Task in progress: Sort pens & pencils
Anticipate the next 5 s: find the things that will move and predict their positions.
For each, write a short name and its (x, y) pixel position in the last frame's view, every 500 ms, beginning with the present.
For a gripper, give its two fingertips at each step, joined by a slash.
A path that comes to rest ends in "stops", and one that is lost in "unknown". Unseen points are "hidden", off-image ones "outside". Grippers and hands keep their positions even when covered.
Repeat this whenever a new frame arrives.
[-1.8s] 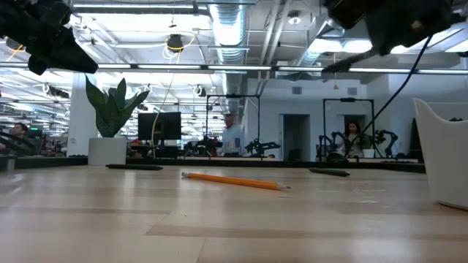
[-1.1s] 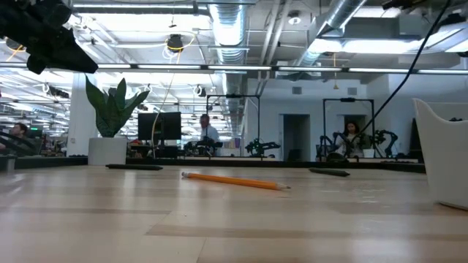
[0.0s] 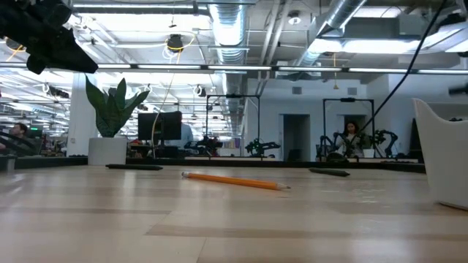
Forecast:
robot's right gripper: outside outside outside outside outside (396, 37)/(402, 55) (311, 65)/(331, 91) (296, 94)/(317, 110) (307, 115)/(328, 122) (316, 150)/(336, 149) (317, 175)/(337, 173)

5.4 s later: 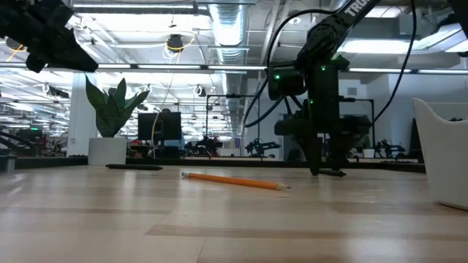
black pen: (328, 172) (317, 172) (312, 168) (306, 165) (295, 152) (270, 97) (276, 38) (333, 2) (418, 8) (459, 39) hidden
robot's right gripper: (314, 174)/(333, 173) (319, 174)/(326, 173) (322, 174)/(325, 173) (322, 174)/(325, 173) (303, 155)/(306, 155) (274, 93)/(277, 95) (305, 31)/(308, 36) outside outside outside outside

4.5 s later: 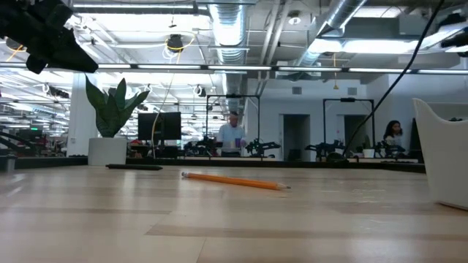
robot's right gripper: outside outside outside outside outside outside outside outside (317, 48)/(326, 56) (199, 46)/(218, 64) (213, 90)/(234, 101)

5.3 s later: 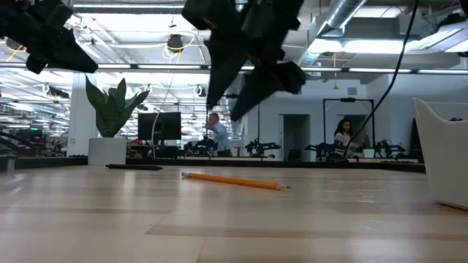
robot's right gripper: (212, 108)/(233, 119) (226, 138)/(247, 147) (231, 143)/(251, 151) (239, 147)/(258, 154) (233, 182)/(256, 187) (239, 184)/(256, 188) (248, 190)/(258, 191) (253, 199)/(262, 200) (253, 199)/(263, 200) (260, 200)/(262, 200) (260, 200)/(263, 200)

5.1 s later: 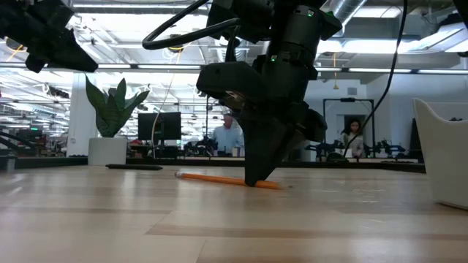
orange pencil: (234, 180) (235, 180) (255, 157) (277, 85) (355, 43) (418, 40) (452, 42) hidden hidden hidden hidden
robot's left gripper: (96, 71)/(98, 69) (96, 71)/(98, 69) (96, 71)/(98, 69) (96, 71)/(98, 69) (96, 71)/(98, 69) (96, 71)/(98, 69) (96, 71)/(98, 69) (95, 72)/(97, 69) (95, 85)/(98, 83) stops
robot's right gripper: (260, 200)/(263, 200) (255, 186)/(258, 186) (269, 160)/(272, 161) (286, 79)/(289, 81) (373, 36)/(376, 38) outside outside outside stops

